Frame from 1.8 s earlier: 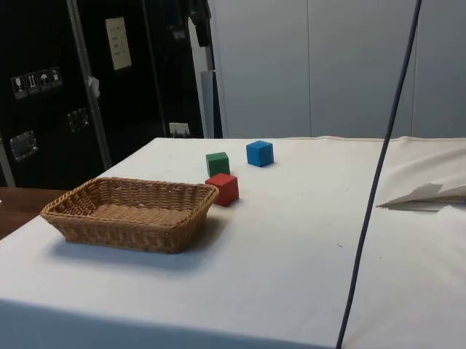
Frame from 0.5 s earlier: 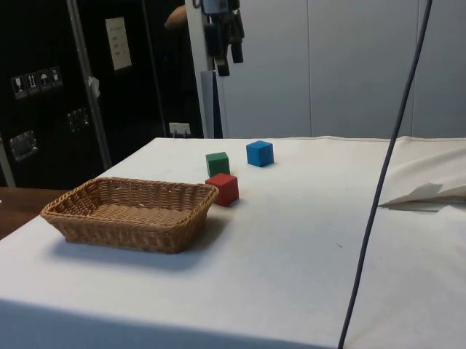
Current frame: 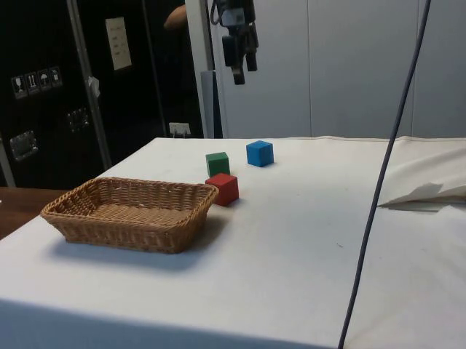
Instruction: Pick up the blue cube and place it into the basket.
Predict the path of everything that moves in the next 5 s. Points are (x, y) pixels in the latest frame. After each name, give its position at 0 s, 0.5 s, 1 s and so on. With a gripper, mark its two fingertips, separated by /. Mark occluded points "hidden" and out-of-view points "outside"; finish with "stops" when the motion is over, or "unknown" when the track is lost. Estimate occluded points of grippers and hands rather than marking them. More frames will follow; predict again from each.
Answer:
blue cube: (260, 153) (260, 153) (260, 153) (260, 153) (260, 153) (260, 153) (261, 153) (262, 153) (262, 153) (260, 150) (251, 139)
black robot gripper: (240, 84)/(253, 70) (245, 93)/(260, 79) (246, 108)/(263, 93) (247, 123)/(266, 107) (249, 136)/(270, 119) (252, 148)/(274, 130) (252, 153)/(275, 137) (248, 158)/(272, 142) (251, 159)/(270, 145) (251, 158)/(266, 145) (242, 146)/(258, 133)

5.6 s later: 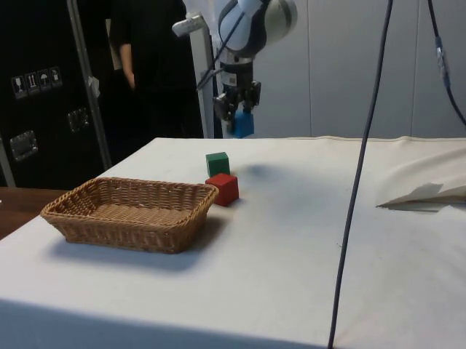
blue cube: (240, 124) (228, 114) (213, 113) (197, 112) (181, 110) (165, 110) (154, 116) (146, 127) (139, 144) (133, 163) (129, 184)
black robot gripper: (231, 132)/(248, 119) (218, 121)/(236, 109) (202, 120)/(221, 108) (186, 119)/(206, 106) (170, 117)/(191, 105) (153, 116)/(177, 104) (141, 121)/(166, 110) (133, 134)/(158, 121) (125, 151)/(150, 137) (119, 171)/(145, 156) (115, 192)/(142, 176)

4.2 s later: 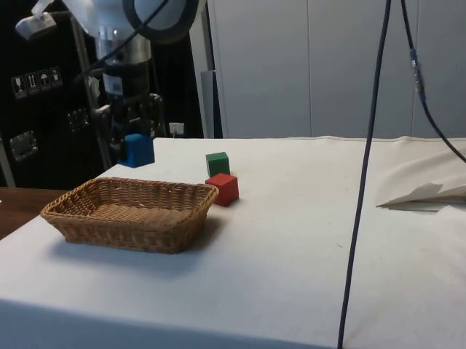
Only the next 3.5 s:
blue cube: (135, 151) (131, 172) (127, 193) (128, 204) (128, 209) stops
black robot gripper: (122, 159)/(147, 143) (117, 180)/(144, 164) (113, 201)/(141, 184) (109, 210)/(143, 193) (104, 212)/(146, 195) (98, 198)/(142, 182) (91, 168)/(138, 153) (98, 139)/(143, 127)

